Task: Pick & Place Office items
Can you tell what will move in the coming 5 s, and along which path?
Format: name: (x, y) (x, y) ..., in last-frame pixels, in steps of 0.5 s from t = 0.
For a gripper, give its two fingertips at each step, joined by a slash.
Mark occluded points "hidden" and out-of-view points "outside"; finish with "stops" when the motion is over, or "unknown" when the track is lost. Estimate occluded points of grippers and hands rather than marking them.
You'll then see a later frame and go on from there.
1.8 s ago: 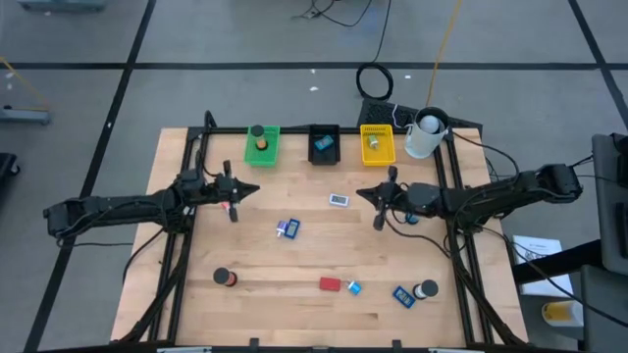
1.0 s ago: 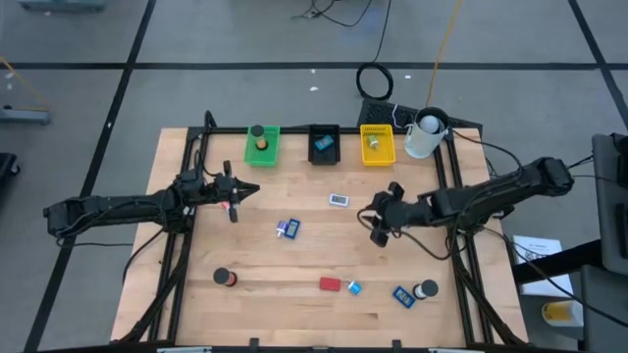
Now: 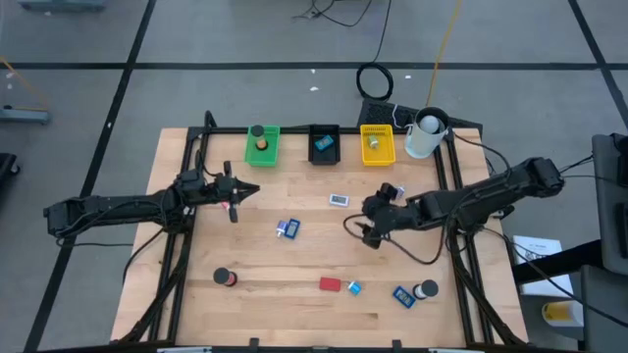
robot's right gripper: (355, 226)/(361, 208) (352, 261)/(361, 241) (355, 279)/(364, 260) (355, 283)/(362, 262) (354, 294)/(359, 272) (359, 288)/(360, 276) (357, 277)/(357, 268) (367, 186)/(372, 178) (377, 146)/(384, 142) (379, 137)/(386, 134) (376, 139)/(383, 135)

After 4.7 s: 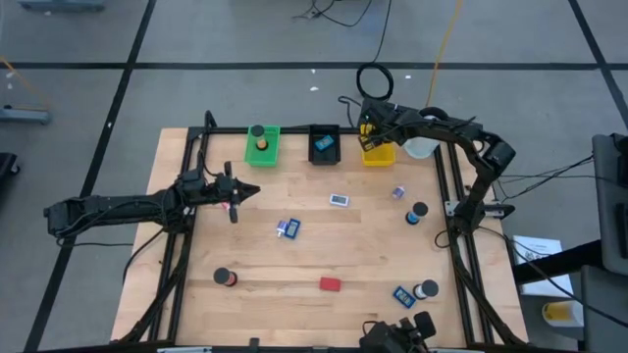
robot's left gripper: (260, 188)/(261, 190) (260, 188)/(261, 190) (260, 188)/(261, 190) (260, 188)/(261, 190) (261, 190)/(261, 192) (264, 191)/(264, 193) (273, 202)/(273, 204) (281, 213)/(281, 215) (296, 212)/(297, 223) (298, 215)/(302, 234) (297, 219)/(300, 236)
robot's right gripper: (377, 137)/(384, 134) (375, 138)/(382, 135) (375, 138)/(382, 135) (374, 139)/(385, 134) (371, 145)/(377, 140) (375, 152)/(375, 152) (377, 155)/(377, 155) stops

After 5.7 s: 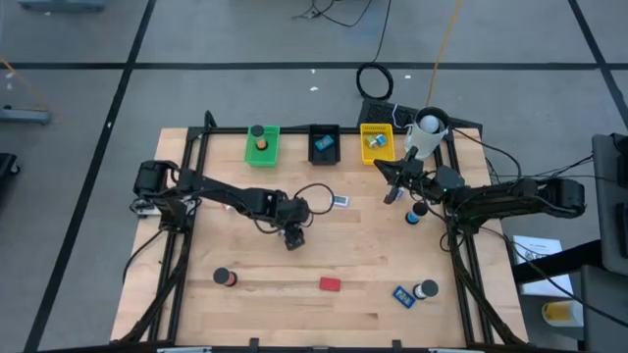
robot's left gripper: (297, 218)/(303, 233) (293, 219)/(299, 234) (294, 221)/(300, 237) (302, 236)/(304, 253) (295, 225)/(302, 241) (294, 227)/(301, 241) (293, 232)/(294, 242) (296, 207)/(297, 217) (316, 167)/(318, 177) (316, 143)/(320, 152) (310, 130)/(314, 139)

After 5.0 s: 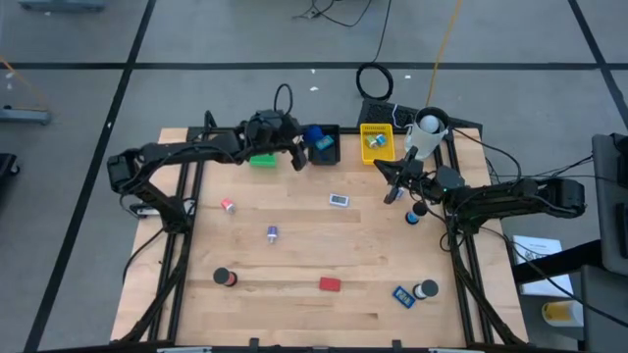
blue eraser: (312, 134) (315, 130) (322, 136) (325, 141) (325, 144) (326, 147) (325, 153) stops
robot's left gripper: (310, 130)/(314, 139) (309, 125)/(314, 133) (321, 135)/(325, 143) (322, 141)/(325, 149) (322, 144)/(324, 153) (322, 145)/(324, 154) (313, 143)/(314, 154) (310, 156)/(310, 156) (285, 181)/(285, 182) (268, 192)/(268, 192) (268, 191)/(268, 192)
robot's right gripper: (375, 160)/(375, 160) (375, 159)/(375, 159) (375, 159)/(375, 159) (375, 159)/(375, 159) (375, 160)/(375, 160) (375, 160)/(375, 160) (376, 159)/(376, 159) (375, 159)/(375, 159) (376, 160)/(376, 160) (377, 178)/(377, 177) (422, 198)/(431, 191)

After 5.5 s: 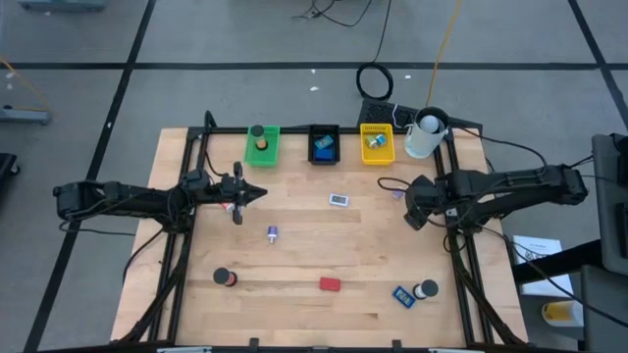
blue paint bottle with black cap: hidden hidden hidden hidden (334, 194) (320, 191) (311, 192) (313, 197) stops
robot's left gripper: (268, 191)/(268, 193) (268, 191)/(268, 193) (268, 191)/(268, 193) (268, 191)/(268, 193) (268, 190)/(268, 191) (268, 190)/(268, 192) (268, 190)/(268, 192) (268, 190)/(268, 192) (268, 190)/(268, 192) (268, 193)/(268, 195) (284, 188)/(284, 190)
robot's right gripper: (416, 215)/(432, 201) (414, 215)/(426, 203) (415, 214)/(423, 205) (400, 219)/(408, 210) (344, 199)/(349, 187) (312, 192)/(313, 179) (313, 197)/(311, 184) (314, 201)/(312, 188) (310, 198)/(307, 180) (331, 187)/(331, 178) (354, 175)/(354, 175)

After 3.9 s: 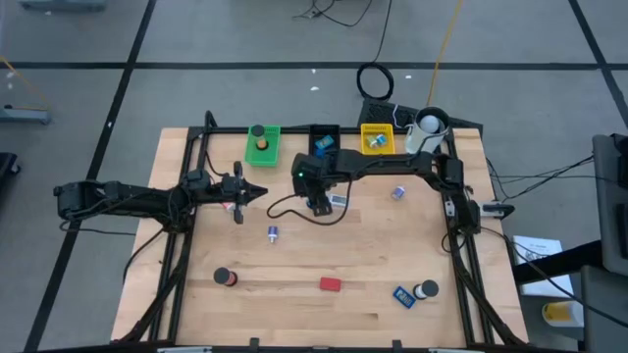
blue paint bottle with black cap: (312, 197) (312, 197) (312, 197) (312, 197) (312, 197) (312, 197) (309, 193) (292, 170) (275, 148) (260, 141) (258, 145)
robot's left gripper: (268, 190)/(268, 192) (268, 192)/(268, 194) (279, 189)/(280, 191) (299, 187)/(303, 201) (309, 180)/(314, 200) (313, 182)/(317, 200) (316, 186)/(319, 199) (310, 177)/(314, 190) (274, 135)/(282, 146) (256, 128)/(265, 136) (254, 136)/(262, 144)
robot's right gripper: (310, 200)/(307, 183) (326, 188)/(326, 175) (350, 177)/(350, 176) (357, 176)/(357, 176) stops

